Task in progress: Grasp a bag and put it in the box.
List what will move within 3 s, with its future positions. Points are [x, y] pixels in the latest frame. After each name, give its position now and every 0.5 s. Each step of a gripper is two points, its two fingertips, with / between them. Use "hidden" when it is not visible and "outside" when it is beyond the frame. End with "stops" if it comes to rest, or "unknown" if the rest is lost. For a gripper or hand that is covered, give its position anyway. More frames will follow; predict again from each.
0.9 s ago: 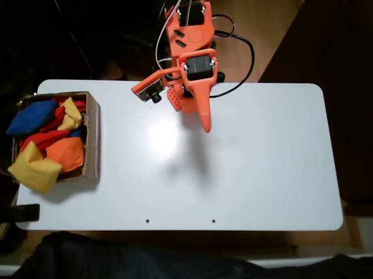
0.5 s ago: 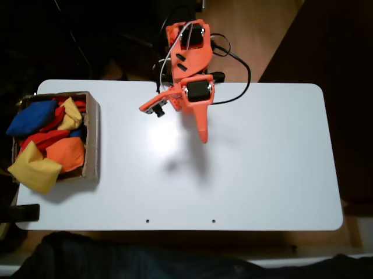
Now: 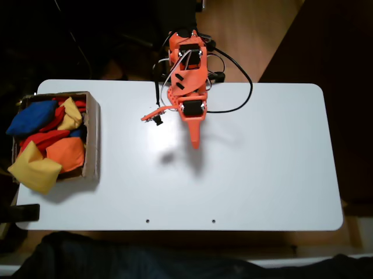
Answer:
gripper: [197, 150]/[197, 150] [193, 153]/[192, 153] [191, 151]/[191, 151] [191, 146]/[191, 146] [191, 141]/[191, 141] stops

